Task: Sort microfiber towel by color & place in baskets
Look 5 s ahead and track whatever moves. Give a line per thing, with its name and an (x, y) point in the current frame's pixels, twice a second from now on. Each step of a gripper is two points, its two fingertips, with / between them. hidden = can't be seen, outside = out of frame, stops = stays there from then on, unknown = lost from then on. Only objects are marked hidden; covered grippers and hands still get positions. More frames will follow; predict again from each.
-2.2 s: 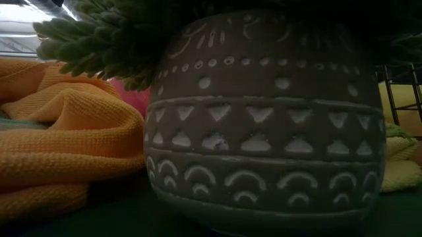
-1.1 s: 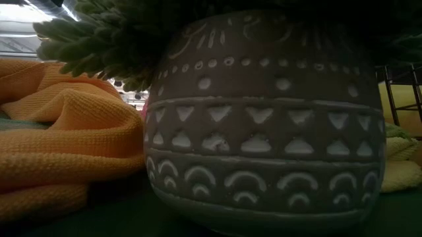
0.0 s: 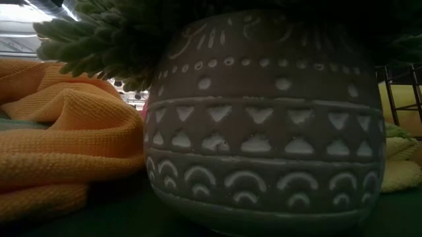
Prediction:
pink towel: (181, 133) (181, 133) (181, 133) (181, 132) (181, 130) (181, 127) (181, 126) (181, 126) (181, 123) (181, 117) (181, 112)
right gripper: outside outside outside (139, 75)/(167, 69) (148, 89)/(173, 84) (158, 103)/(179, 99) (163, 109)/(179, 105) (165, 109)/(176, 105) (171, 95)/(179, 93) (178, 74)/(186, 72) (185, 56)/(191, 56)

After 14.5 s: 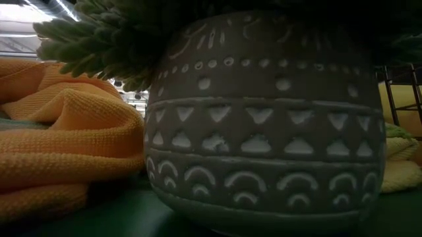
left gripper: outside outside outside outside outside outside outside (85, 57)/(113, 51) (84, 77)/(108, 72) (83, 97)/(102, 94) (90, 84)/(101, 81)

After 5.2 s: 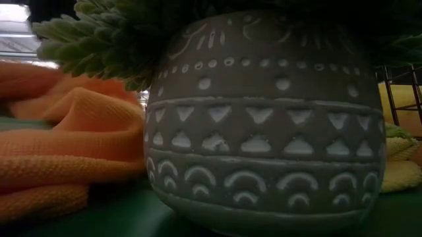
orange towel: (69, 138) (86, 105) (89, 88) (77, 76) (78, 82) (84, 92) (88, 103) (90, 111) stops
left gripper: (96, 69)/(102, 67) (90, 17)/(97, 17) (97, 14)/(104, 14) outside outside (82, 53)/(89, 51) (77, 70)/(91, 72) (79, 92)/(99, 93) (84, 99)/(103, 97) (92, 95)/(107, 92) (92, 87)/(108, 83)

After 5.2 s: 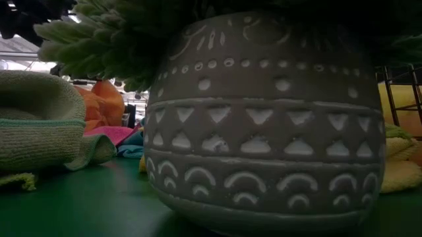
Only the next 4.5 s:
left gripper: (89, 82)/(107, 79) (82, 92)/(110, 88) (82, 77)/(110, 72) (82, 62)/(109, 56) (84, 49)/(112, 43) (82, 49)/(113, 41) (72, 68)/(105, 56) (67, 85)/(96, 71) (68, 93)/(88, 83) (70, 101)/(80, 95)

